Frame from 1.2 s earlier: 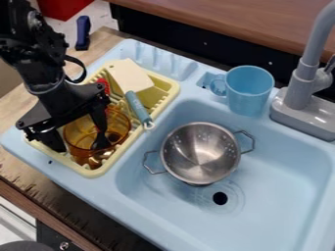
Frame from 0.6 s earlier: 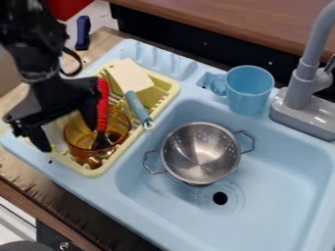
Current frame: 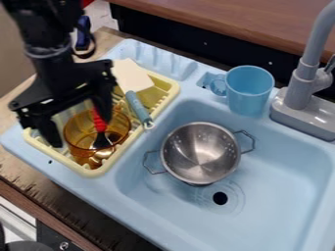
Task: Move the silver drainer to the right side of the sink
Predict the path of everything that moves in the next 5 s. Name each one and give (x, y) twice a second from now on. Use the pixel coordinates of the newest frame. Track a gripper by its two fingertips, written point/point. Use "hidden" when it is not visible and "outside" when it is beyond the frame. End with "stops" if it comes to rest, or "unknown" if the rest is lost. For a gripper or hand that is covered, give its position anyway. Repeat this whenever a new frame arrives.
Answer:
silver metal colander: (200, 154) (200, 154) (200, 154) (200, 154) (200, 154) (200, 154) (208, 152) (221, 167) (239, 193) (249, 203) (253, 203)
black robot gripper: (58, 146)/(107, 122) (106, 175)/(150, 143) (151, 194)/(183, 157) (189, 209)/(209, 166) (194, 209)/(211, 167) (199, 205)/(212, 173) (203, 189)/(208, 177) (213, 203)/(216, 197) (232, 233)/(235, 226) (245, 247)/(249, 230) (250, 249)/(255, 216)

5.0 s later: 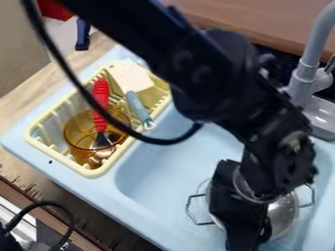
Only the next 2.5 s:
black robot gripper: (250, 249)/(255, 216) (234, 245)/(248, 200) (208, 216)/(219, 171) (182, 182)/(204, 144) (155, 140)/(196, 119) (134, 107)/(182, 97)

